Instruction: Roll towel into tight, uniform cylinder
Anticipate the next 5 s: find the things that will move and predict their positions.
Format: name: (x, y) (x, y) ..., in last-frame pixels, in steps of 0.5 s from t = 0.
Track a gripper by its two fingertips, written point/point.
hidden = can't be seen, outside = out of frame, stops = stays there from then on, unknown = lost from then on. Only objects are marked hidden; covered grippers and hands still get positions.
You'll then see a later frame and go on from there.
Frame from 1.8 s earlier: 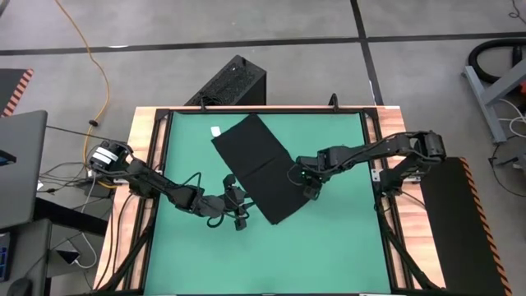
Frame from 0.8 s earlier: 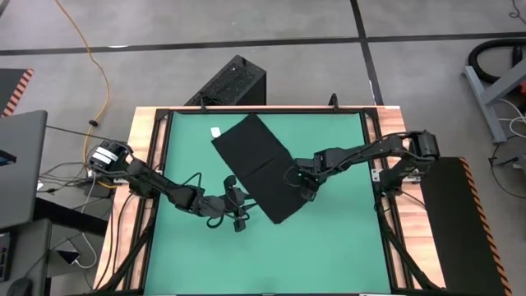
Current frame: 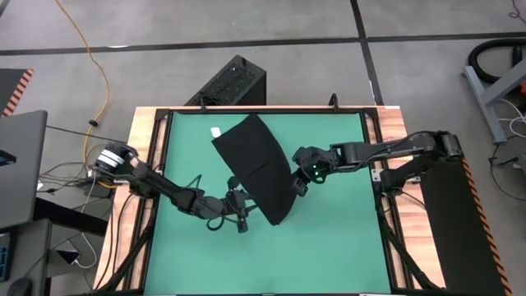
robot's left gripper: (261, 196)/(262, 202) (280, 204)/(282, 209) (282, 214)/(285, 219) (281, 212)/(284, 216) (283, 215)/(286, 219) (288, 214)/(291, 218) (285, 212)/(285, 212) (277, 214)/(277, 214) (271, 218)/(271, 218) (280, 224)/(281, 228) (276, 219)/(276, 231)
robot's right gripper: (290, 178)/(290, 178) (285, 178)/(285, 178) (284, 176)/(284, 176) (284, 176)/(284, 176) (283, 176)/(283, 176) (282, 178)/(282, 177) (282, 180)/(282, 180) (292, 174)/(292, 174) (304, 189)/(304, 189) (306, 194)/(306, 194) (307, 194)/(307, 194)

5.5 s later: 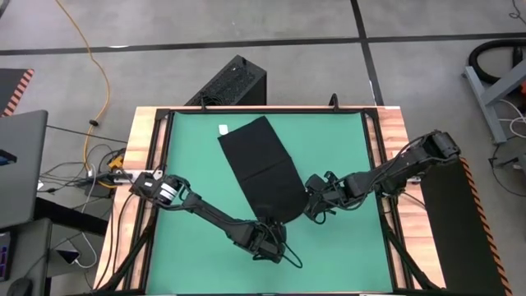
robot's left gripper: (272, 218)/(272, 226) (268, 218)/(268, 218) (257, 211)/(257, 211) (255, 210)/(255, 210) (259, 210)/(259, 210) (259, 209)/(259, 209) (259, 209)/(259, 209) (257, 209)/(257, 209) (254, 214)/(254, 214) (249, 216)/(249, 216) (237, 219)/(237, 219)
robot's right gripper: (305, 195)/(305, 195) (306, 196)/(306, 196) (303, 198)/(304, 195) (306, 223)/(304, 214) (300, 225)/(295, 215) (297, 219)/(292, 210) (296, 214)/(292, 208) (293, 210)/(293, 209) (301, 198)/(301, 197) stops

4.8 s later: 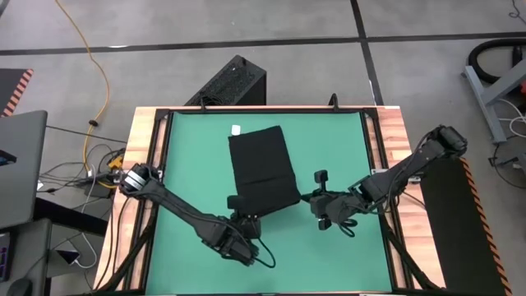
robot's left gripper: (243, 219)/(243, 219) (238, 216)/(238, 216) (265, 237)/(266, 239) (271, 227)/(273, 233) (281, 219)/(285, 227) (279, 211)/(283, 219) (285, 219)/(289, 227) (288, 220)/(292, 227) (281, 209)/(285, 217) (266, 209)/(267, 209) (250, 209)/(250, 209)
robot's right gripper: (302, 195)/(302, 195) (302, 194)/(302, 194) (302, 193)/(302, 193) (301, 191)/(301, 191) (300, 189)/(300, 189) (286, 176)/(286, 176) (283, 173)/(283, 173) (283, 170)/(283, 170) (283, 173)/(283, 173) (285, 173)/(285, 173) (285, 182)/(285, 182)

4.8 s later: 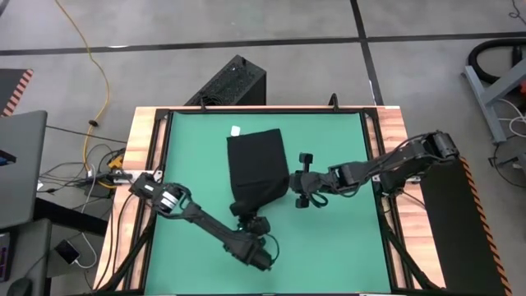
black towel with white tags: (258, 170) (254, 175) (257, 174) (260, 172) (260, 162) (260, 133) (265, 109) (268, 135) (264, 176) (261, 190) (261, 186)
robot's left gripper: (253, 208)/(253, 209) (247, 203)/(247, 203) (240, 191)/(240, 191) (234, 169)/(234, 169) (226, 142)/(226, 142) (227, 96)/(227, 96) (233, 74)/(233, 74) (238, 128)/(238, 128) (233, 168)/(233, 168) (231, 143)/(231, 143) (237, 139)/(237, 139)
robot's right gripper: (285, 177)/(285, 177) (286, 188)/(286, 188) (299, 177)/(299, 177) (308, 162)/(308, 162) (303, 139)/(303, 139) (302, 90)/(302, 90) (305, 75)/(305, 74) (302, 112)/(302, 112) (315, 157)/(315, 157) (301, 144)/(301, 144) (298, 135)/(298, 135)

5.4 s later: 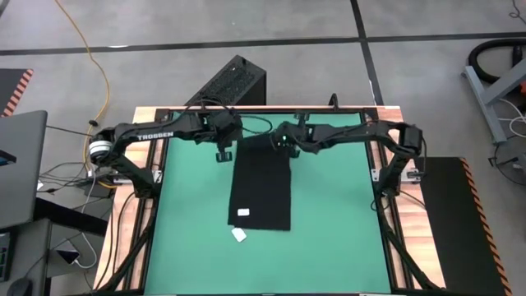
black towel with white tags: (261, 183) (266, 176) (270, 172) (270, 172) (270, 172) (270, 172) (269, 172) (267, 173) stops
robot's left gripper: (232, 135)/(232, 137) (242, 148)/(243, 155) (240, 183)/(240, 187) (232, 200)/(233, 200) (236, 205)/(236, 205) (238, 209)/(238, 209) stops
robot's right gripper: (291, 129)/(291, 128) (294, 114)/(295, 111) (290, 137)/(290, 130) (264, 202)/(263, 195) (247, 219)/(245, 209) (247, 218)/(245, 209) (247, 214)/(247, 209) (242, 212)/(242, 212) (239, 207)/(239, 207) (239, 203)/(239, 203) (233, 200)/(233, 200)

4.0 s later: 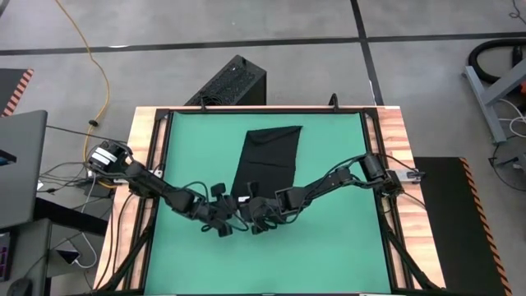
robot's left gripper: (239, 210)/(239, 210) (238, 210)/(238, 210) (241, 210)/(241, 210) (242, 214)/(242, 214) (242, 214)/(242, 214) (242, 215)/(242, 215) (242, 215)/(242, 215) (243, 215)/(243, 215) (243, 217)/(243, 217) (243, 220)/(243, 220) (240, 212)/(240, 212)
robot's right gripper: (239, 207)/(239, 207) (239, 203)/(239, 203) (233, 200)/(233, 200) (234, 199)/(234, 199) (232, 203)/(232, 203) (233, 207)/(233, 205) (233, 209)/(232, 201) (235, 216)/(232, 204) (262, 205)/(259, 194) (265, 215)/(263, 206) (263, 216)/(261, 208)

